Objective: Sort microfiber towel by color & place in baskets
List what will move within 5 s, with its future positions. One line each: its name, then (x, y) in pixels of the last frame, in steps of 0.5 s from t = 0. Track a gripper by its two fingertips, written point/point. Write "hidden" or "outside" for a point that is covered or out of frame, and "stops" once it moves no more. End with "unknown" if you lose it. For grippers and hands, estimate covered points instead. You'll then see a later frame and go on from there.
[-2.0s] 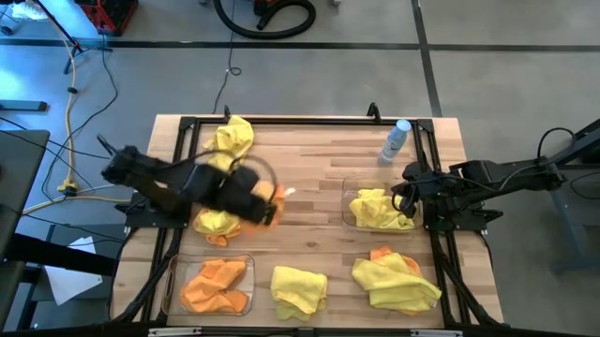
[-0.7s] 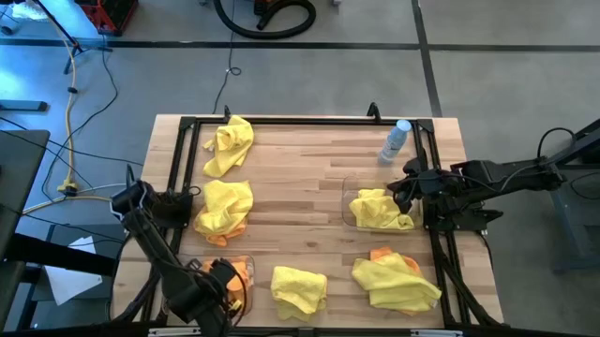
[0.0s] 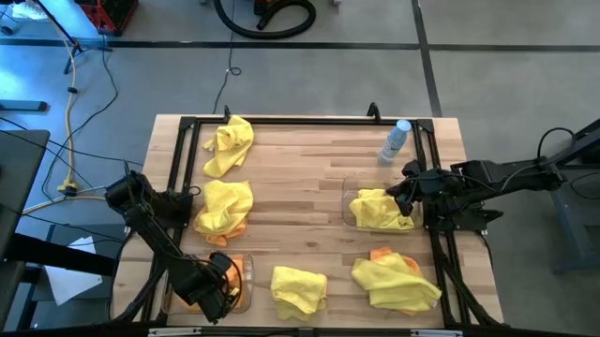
yellow microfiber towel: (299, 289) (299, 289) (299, 289) (299, 289) (299, 289) (299, 289) (299, 289) (299, 287) (298, 283) (297, 279) (325, 237)
robot's left gripper: (215, 281)/(216, 282) (212, 279)/(220, 286) (213, 278)/(223, 282) (213, 278)/(223, 280) (210, 276)/(221, 279) (219, 258)/(227, 266) (214, 242)/(219, 252) (215, 230)/(219, 240) stops
robot's right gripper: (387, 192)/(387, 192) (387, 192)/(387, 192) (387, 191)/(387, 191) (387, 192)/(387, 192) (384, 192)/(384, 192) (358, 203)/(358, 203) (330, 240)/(330, 237) (310, 275)/(311, 260) (300, 291)/(300, 276) (305, 272)/(305, 272) (327, 239)/(327, 239)

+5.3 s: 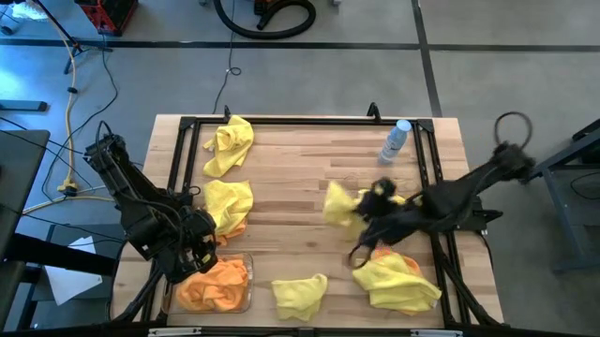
yellow microfiber towel: (346, 209) (370, 198) (365, 206) stops
robot's left gripper: (215, 233)/(221, 242) (219, 226)/(226, 235) (222, 222)/(229, 231) (221, 224)/(228, 232) (220, 225)/(227, 233) (220, 225)/(227, 233) (221, 226)/(228, 234) stops
robot's right gripper: (352, 209)/(352, 209) (379, 197)/(379, 197) (362, 208)/(362, 208) (360, 214)/(362, 208) (354, 211)/(356, 201) (352, 210)/(353, 201) (352, 214)/(354, 205) (365, 208)/(368, 200) (351, 208)/(353, 199) (359, 207)/(362, 199) (359, 222)/(360, 221)

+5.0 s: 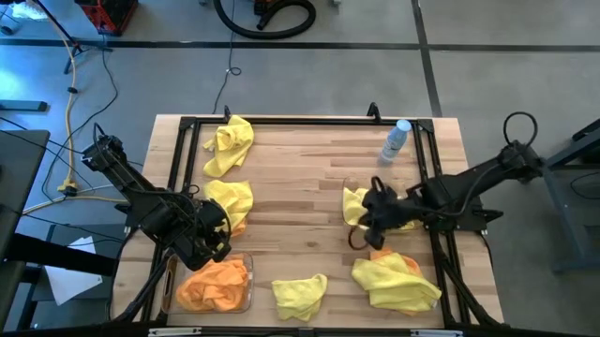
yellow microfiber towel: (394, 283) (394, 283) (394, 283) (393, 282) (390, 273) (384, 235) (382, 190) (397, 173) (400, 190) (397, 206) (396, 206)
robot's right gripper: (359, 222)/(360, 221) (385, 253)/(387, 250) (389, 282)/(399, 273) (388, 285)/(394, 280) (388, 271)/(388, 271) (381, 216)/(381, 216) (405, 163)/(405, 163) (424, 141)/(424, 141) (415, 175)/(415, 175) (395, 210)/(395, 210) (382, 214)/(383, 213)

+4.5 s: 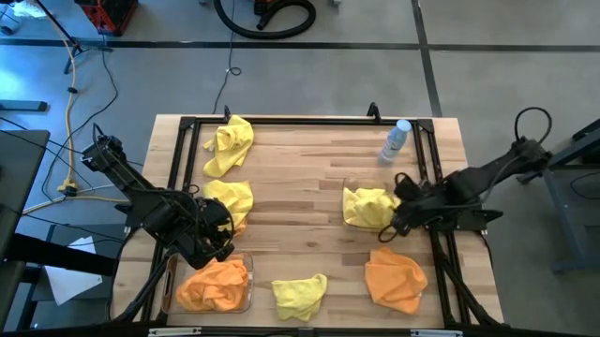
robot's left gripper: (230, 222)/(236, 232) (230, 223)/(236, 232) (230, 223)/(236, 232) (230, 223)/(236, 232) (230, 223)/(236, 232) (230, 223)/(236, 232) (230, 223)/(236, 232) (230, 223)/(236, 232) (231, 224)/(237, 233) (237, 230)/(243, 239) (254, 226)/(260, 234)
robot's right gripper: (395, 210)/(395, 210) (382, 214)/(383, 213) (378, 215)/(385, 210) (387, 204)/(395, 202) (386, 221)/(394, 220) (383, 223)/(391, 221) (382, 199)/(391, 198) (379, 208)/(387, 206) (385, 203)/(393, 200) (386, 208)/(390, 202) (391, 215)/(392, 213)

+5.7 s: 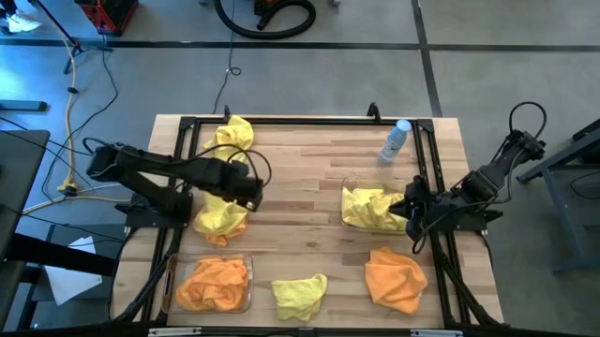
yellow microfiber towel: (224, 206) (223, 207) (222, 207) (226, 203) (254, 189) (328, 188) (326, 185) (325, 182) (348, 171) (378, 179) (405, 181)
robot's left gripper: (234, 191)/(244, 196) (229, 193)/(238, 199) (223, 201)/(231, 205) (235, 200)/(236, 201) (270, 168)/(270, 168) (330, 156)/(330, 156) (350, 158)/(350, 158) (349, 160)/(349, 160) (345, 161)/(347, 168) (297, 138)/(301, 146) (272, 153)/(276, 159)
robot's right gripper: (389, 211)/(389, 208) (387, 202)/(388, 200) (387, 201)/(388, 199) (385, 192)/(386, 191) (373, 184)/(377, 176) (348, 177)/(356, 162) (327, 174)/(336, 158) (325, 167)/(325, 166) (346, 160)/(347, 160) (386, 166)/(386, 166) (416, 171)/(416, 171)

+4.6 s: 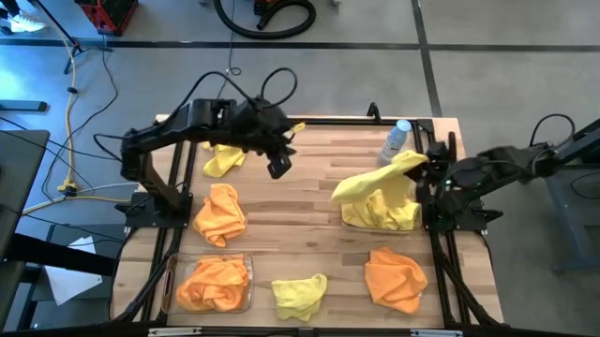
yellow microfiber towel: (384, 182) (410, 181) (389, 203) (385, 198) (382, 204) (383, 206) stops
robot's left gripper: (291, 142)/(295, 150) (268, 156)/(273, 162) (264, 165)/(268, 171) (266, 164)/(271, 170) (267, 168)/(271, 173) (267, 169)/(271, 175) (267, 170)/(271, 176) (267, 170)/(272, 176) (268, 172)/(272, 177) (266, 173)/(270, 178) (260, 176)/(266, 181)
robot's right gripper: (395, 167)/(395, 167) (414, 177)/(414, 177) (393, 191)/(393, 191) (373, 195)/(373, 195) (367, 200)/(367, 200) (364, 212)/(365, 211) (372, 209)/(376, 204) (359, 199)/(361, 195) (364, 208)/(364, 208) (362, 209)/(362, 208) (373, 203)/(377, 197)

